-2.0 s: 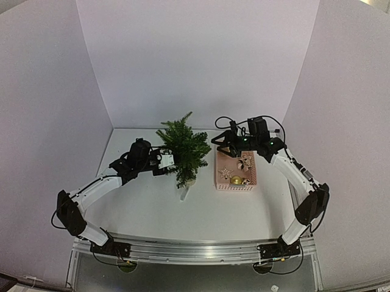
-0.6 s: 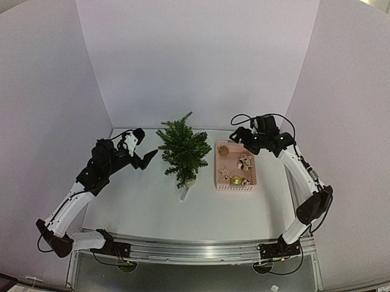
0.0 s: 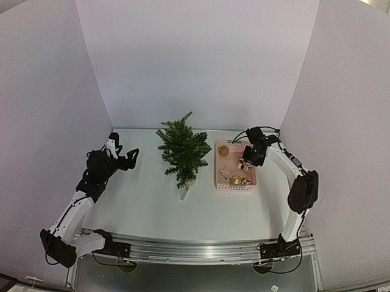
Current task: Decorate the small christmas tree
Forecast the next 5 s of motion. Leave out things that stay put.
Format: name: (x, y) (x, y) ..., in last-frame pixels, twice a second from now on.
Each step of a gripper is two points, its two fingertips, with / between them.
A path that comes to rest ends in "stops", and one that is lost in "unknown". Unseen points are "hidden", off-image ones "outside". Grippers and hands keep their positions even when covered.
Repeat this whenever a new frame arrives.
gold Merry Christmas sign: (246, 162) hidden hidden hidden hidden hidden (246, 142) (235, 123) (196, 132) (169, 160) (167, 167)
left gripper: (122, 146)/(138, 149) (127, 146)/(143, 148) (129, 143)/(144, 145) (128, 140)/(142, 141) (127, 139)/(142, 140) (128, 137)/(142, 139) (128, 135)/(142, 137) (131, 131)/(144, 136) (143, 132)/(150, 144) (156, 144)/(157, 157) (159, 153)/(158, 160)
right gripper: (243, 156)/(245, 161) (240, 161)/(242, 166) (238, 163)/(240, 168) (237, 164)/(240, 167) (236, 163)/(239, 166) (236, 160)/(238, 162) (238, 153)/(239, 154) (234, 134)/(235, 136) (201, 142)/(202, 144) (177, 168)/(177, 170) (175, 176)/(175, 177)

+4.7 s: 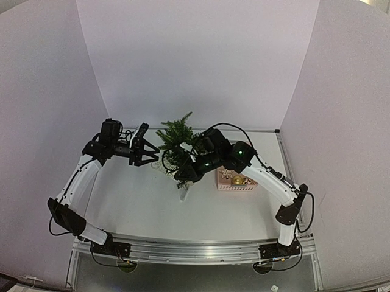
gold Merry Christmas sign: (166, 168) (167, 167) (169, 165) (169, 164) (174, 155) (180, 147) (180, 144) (179, 144) (179, 149) (180, 154) (179, 148)
left gripper: (160, 151)/(158, 159) (159, 155)/(158, 162) (159, 159)/(158, 164) (159, 161)/(158, 163) (163, 155)/(163, 157) (169, 150)/(169, 152) (169, 147)/(169, 149) (169, 147)/(169, 149) (169, 151)/(169, 153) (171, 154)/(171, 156) (170, 150)/(170, 152)
right gripper: (174, 176)/(175, 178) (175, 175)/(176, 177) (176, 173)/(177, 175) (176, 172)/(177, 175) (183, 167)/(185, 171) (192, 157)/(192, 163) (198, 148)/(197, 153) (196, 146)/(195, 150) (192, 146)/(192, 150) stops

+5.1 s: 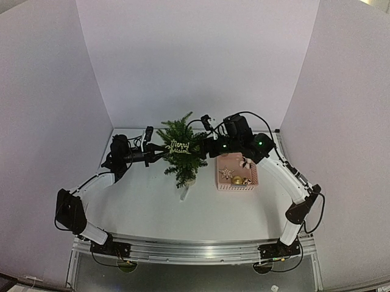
left gripper: (169, 150)/(169, 151) (170, 150)/(170, 151) (170, 150)/(170, 151) (167, 147)/(167, 152) (159, 145)/(161, 153) (145, 139)/(151, 148) (137, 140)/(147, 148) stops
right gripper: (190, 147)/(190, 149) (189, 147)/(189, 149) (189, 147)/(189, 149) (189, 147)/(189, 149) (189, 147)/(189, 149) (204, 131)/(203, 134) (239, 138)/(239, 141) (244, 150)/(247, 156) (238, 158)/(244, 167) (238, 159)/(245, 166) (241, 154)/(246, 159)

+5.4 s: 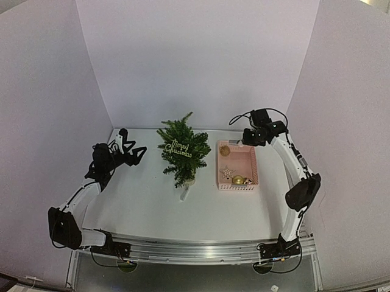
white cotton boll ornament: (244, 141) (212, 133) (196, 133) (197, 137) (200, 137) (206, 135) (211, 136) (211, 137) (202, 137) stops
right gripper: (243, 139)/(245, 144) (215, 132)/(216, 136) (200, 133)/(201, 136) (201, 137)/(202, 140) (205, 136)/(206, 139) (209, 132)/(210, 135) (214, 132)/(216, 136) (215, 134)/(217, 138) (205, 134)/(207, 138) (203, 133)/(206, 138) (201, 131)/(205, 138)

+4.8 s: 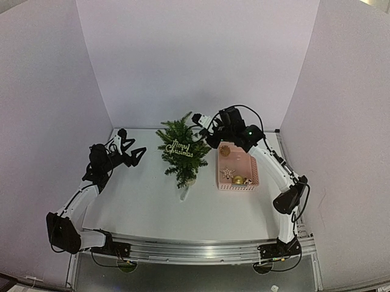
brown twine ball ornament: (225, 151) (225, 151) (225, 151) (225, 151) (225, 151) (225, 151) (225, 151) (226, 151) (227, 151) (228, 150) (230, 144)
right gripper: (202, 133)/(205, 140) (199, 126)/(205, 134) (206, 115)/(213, 124) (237, 113)/(238, 122) (233, 135)/(233, 141) (227, 143)/(233, 149) (224, 146)/(233, 151) (223, 147)/(232, 154) (223, 149)/(231, 155) (224, 148)/(232, 154) (226, 142)/(234, 148)

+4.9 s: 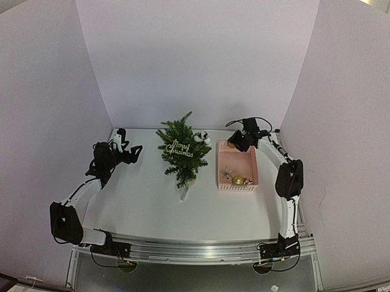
brown twine ball ornament: (232, 143) (224, 148) (218, 156) (215, 158) (213, 160) (212, 162) stops
right gripper: (228, 141)/(235, 147) (220, 146)/(228, 152) (215, 153)/(223, 159) (211, 155)/(220, 162) (209, 156)/(218, 164) (207, 158)/(217, 165) (206, 159)/(217, 166) (206, 159)/(216, 166) (206, 159)/(216, 166) (204, 158)/(214, 166) (204, 157)/(213, 164)

